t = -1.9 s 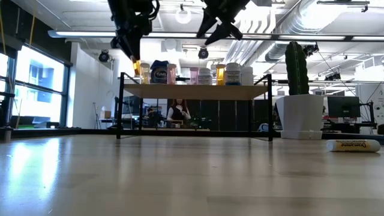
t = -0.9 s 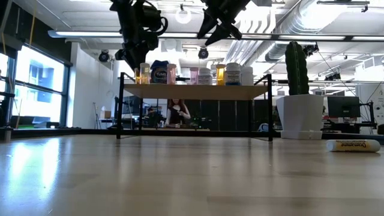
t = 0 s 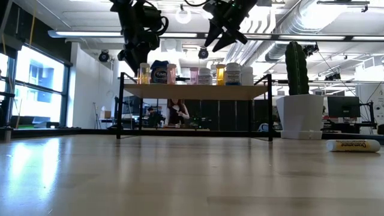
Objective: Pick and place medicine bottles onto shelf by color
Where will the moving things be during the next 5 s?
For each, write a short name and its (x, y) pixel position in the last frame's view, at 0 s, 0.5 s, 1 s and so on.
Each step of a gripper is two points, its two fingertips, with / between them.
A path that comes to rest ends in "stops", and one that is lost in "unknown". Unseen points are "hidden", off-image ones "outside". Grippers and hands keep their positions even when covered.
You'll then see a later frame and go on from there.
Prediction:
robot's left gripper: (138, 76)/(143, 73) (138, 71)/(143, 68) (135, 48)/(139, 46) (135, 28)/(139, 23) (129, 31)/(132, 24) (139, 33)/(139, 24) (138, 27)/(136, 16) (136, 21)/(132, 8) (137, 20)/(133, 6) stops
robot's right gripper: (206, 47)/(212, 52) (210, 51)/(216, 55) (213, 48)/(219, 53) (221, 36)/(229, 42) (233, 32)/(243, 38) (265, 31)/(280, 34) (280, 42)/(297, 42) (300, 45)/(315, 46) (320, 64)/(321, 64) (350, 102)/(337, 103) (352, 142)/(336, 141)

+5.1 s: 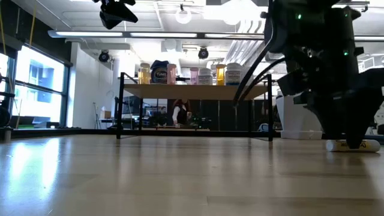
white and yellow Dramamine tube: (353, 146) (350, 146) (343, 143) (246, 86) (189, 28) hidden hidden hidden hidden hidden hidden
robot's left gripper: (136, 20)/(134, 5) (137, 24)/(137, 10) (137, 21)/(135, 7) (135, 15)/(130, 1) (135, 15)/(129, 2) (142, 3)/outside outside outside outside outside outside
robot's right gripper: (350, 148)/(335, 146) (334, 150)/(331, 150) (328, 147)/(327, 147) (227, 86)/(229, 90) (178, 19)/(180, 23) outside outside outside outside outside outside

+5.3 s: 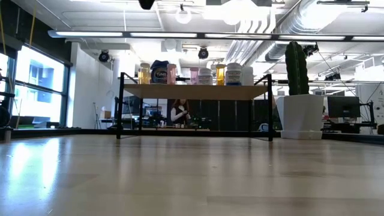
white and yellow Dramamine tube: hidden hidden (137, 0) (128, 0) (126, 3) (125, 6) (126, 6) (132, 3) (137, 0) (141, 1) (145, 1)
robot's left gripper: outside outside outside (142, 3)/outside (130, 11)/(126, 5) (123, 37)/(118, 31) (131, 15)/(126, 5) (150, 1)/outside (153, 2)/outside (153, 3)/outside (152, 12)/outside
robot's right gripper: outside outside outside outside outside/(195, 2) outside outside outside outside outside outside

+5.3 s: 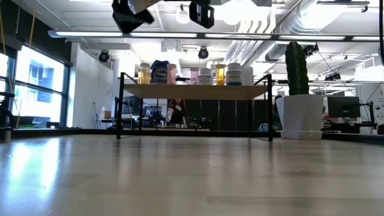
white and yellow Dramamine tube: (147, 1) (164, 1) hidden hidden hidden hidden hidden hidden hidden hidden hidden
robot's left gripper: (152, 20)/outside (147, 31)/(139, 8) (155, 23)/(150, 6) outside outside outside outside outside outside outside outside

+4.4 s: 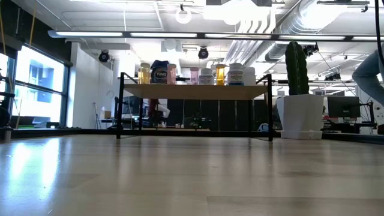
white and yellow Dramamine tube: hidden hidden hidden hidden hidden hidden hidden (194, 20) (202, 47) (203, 60) (198, 61)
robot's left gripper: outside outside outside outside outside outside outside (201, 12)/(202, 8) (209, 41)/(210, 38) (209, 53)/(211, 51) (201, 57)/(203, 55)

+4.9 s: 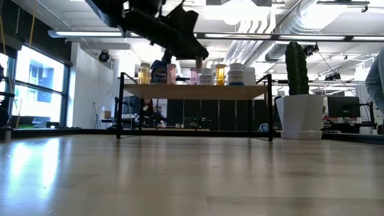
white and yellow Dramamine tube: (199, 64) (192, 53) (193, 54) (196, 60) (200, 69) (199, 73) stops
robot's left gripper: (205, 58)/(208, 56) (198, 48)/(200, 45) (198, 47)/(200, 45) (201, 53)/(203, 51) (204, 64)/(207, 62) (203, 68)/(206, 67) (202, 69)/(205, 68) (200, 70)/(206, 68) (203, 62)/(209, 60) (199, 45)/(205, 43) (179, 36)/(184, 34)

